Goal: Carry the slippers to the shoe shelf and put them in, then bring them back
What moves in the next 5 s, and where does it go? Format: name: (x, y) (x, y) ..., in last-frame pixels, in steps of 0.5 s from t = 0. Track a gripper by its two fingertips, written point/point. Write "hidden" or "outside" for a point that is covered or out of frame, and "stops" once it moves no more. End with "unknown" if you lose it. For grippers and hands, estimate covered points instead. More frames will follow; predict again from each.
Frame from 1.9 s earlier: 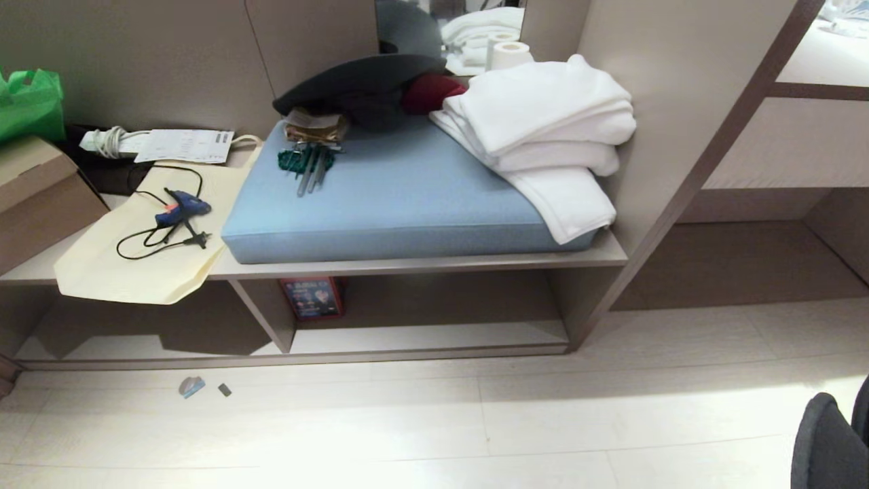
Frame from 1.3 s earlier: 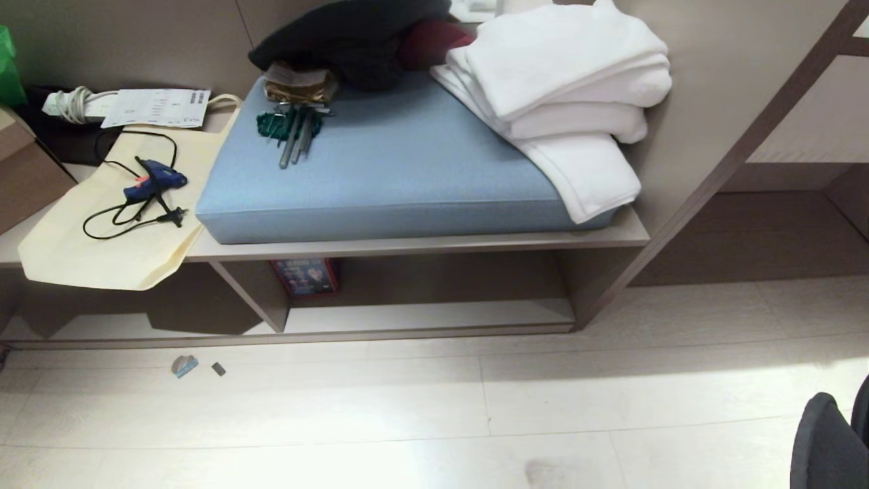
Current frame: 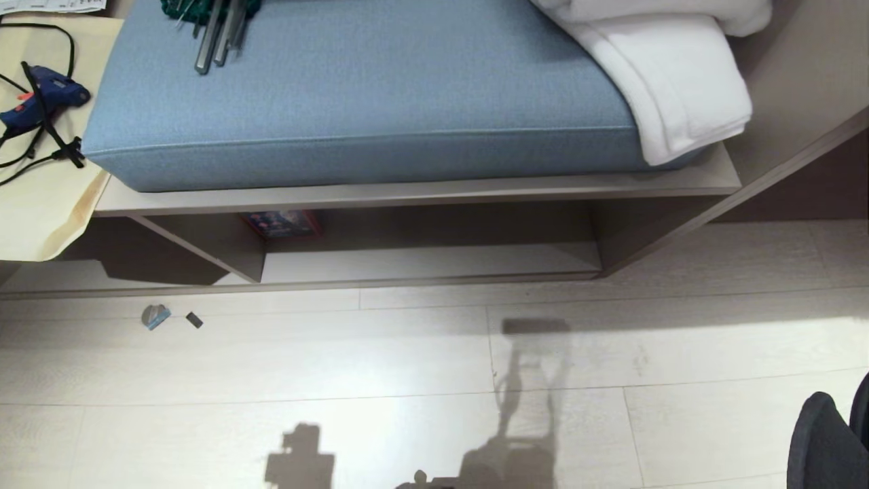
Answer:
dark gray slipper: (827, 455) (826, 455) (826, 455) (825, 455) (824, 455) (822, 455) (821, 454) (812, 434) (782, 383) (752, 326) (721, 245)
dark gray slipper: (861, 414) (861, 414) (861, 413) (860, 412) (860, 411) (860, 410) (862, 417) (855, 406) (825, 339) (796, 269) (772, 192)
robot's right gripper: outside outside outside outside outside outside outside outside (835, 412)/(837, 410) (757, 284)/(759, 283) (732, 210)/(734, 208)

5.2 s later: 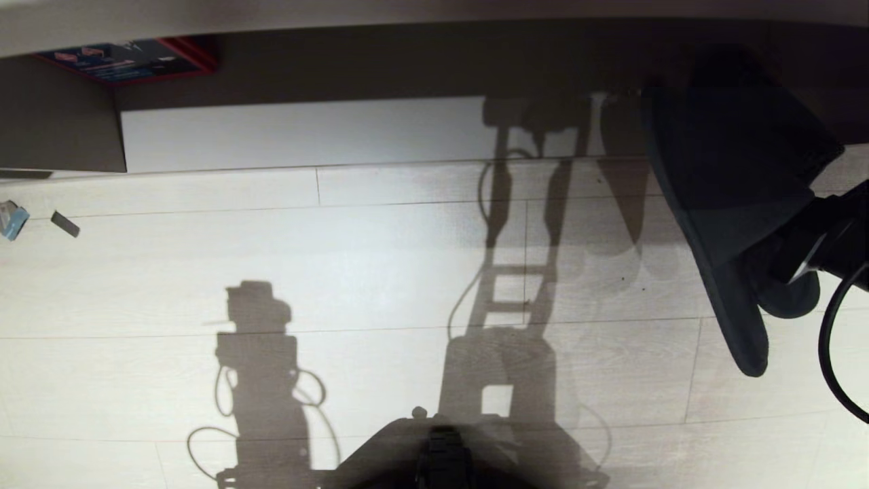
dark gray slipper: (716, 212) (707, 179) (699, 146) (689, 116) (673, 98) (668, 82) (664, 74) (656, 72) (638, 79) stops
dark gray slipper: (764, 167) (753, 141) (742, 115) (730, 92) (718, 80) (715, 67) (712, 60) (710, 58) (717, 60) stops
robot's right gripper: (729, 186)/(731, 185) (729, 153)/(731, 152) (719, 121)/(722, 120) (713, 93)/(715, 92) (694, 79)/(696, 78) (694, 48)/(697, 48) (692, 29)/(695, 29) (682, 22)/(703, 18) (661, 28)/(720, 17) (646, 54)/(719, 39) (654, 64)/(735, 44)

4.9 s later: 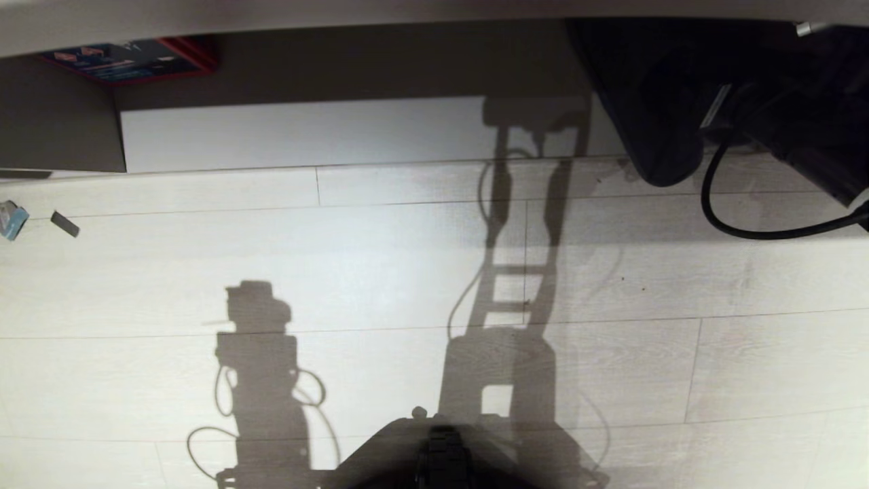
robot's right gripper: (652, 61)/(731, 43) (650, 78)/(734, 54) (662, 110)/(747, 81) (722, 145)/(814, 111) (849, 195)/outside outside outside outside outside outside outside

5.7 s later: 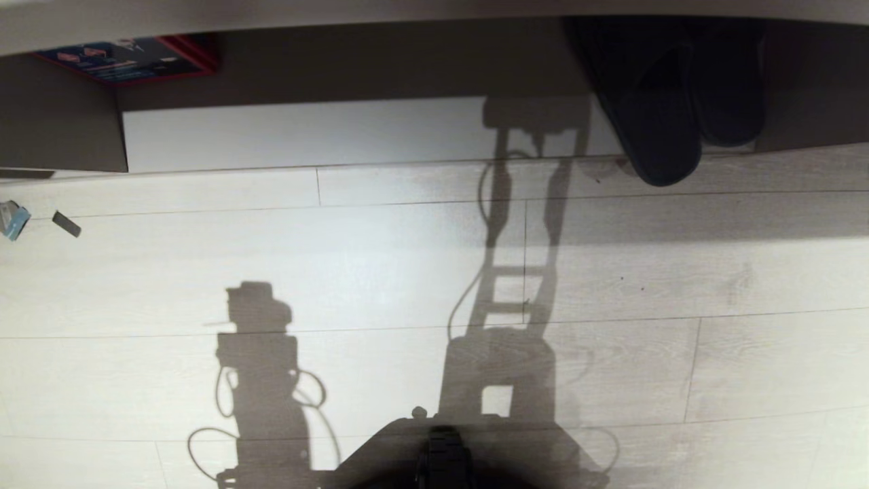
robot's right gripper: outside outside outside outside outside outside outside (818, 271)/(820, 270) (753, 230)/(796, 209) (714, 205)/(782, 166) (689, 172)/(766, 123)

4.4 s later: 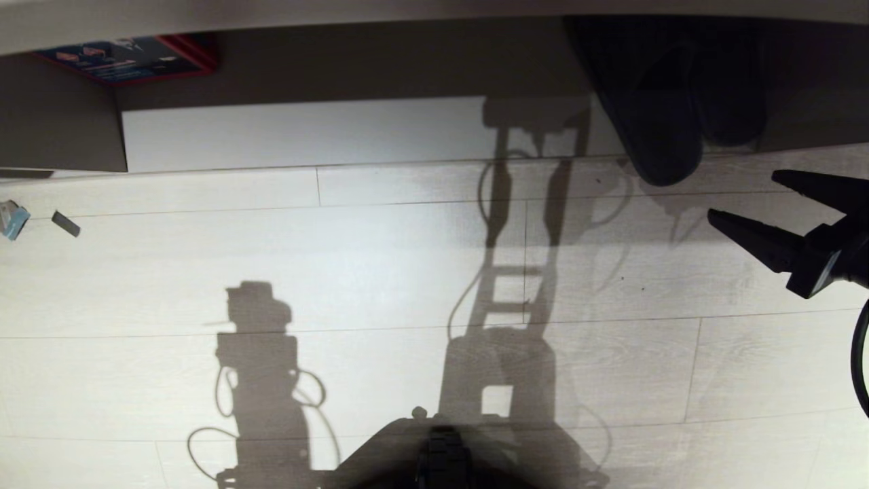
dark gray slipper: (638, 79) (638, 79) (638, 79) (638, 79) (638, 79) (638, 79) (639, 81) (639, 82) (639, 84) (645, 103) (651, 123)
dark gray slipper: (722, 61) (722, 61) (722, 61) (722, 61) (722, 61) (722, 61) (716, 62) (709, 63) (702, 64) (709, 80) (717, 97)
robot's right gripper: (719, 208)/(784, 171) (695, 176)/(772, 127) (676, 148)/(760, 96) (670, 130)/(759, 82) (661, 97)/(752, 55) (658, 65)/(751, 33) (651, 55)/(742, 32) (670, 55)/(707, 47) (681, 60)/(683, 59) (683, 73)/(686, 73) (705, 108)/(708, 108)

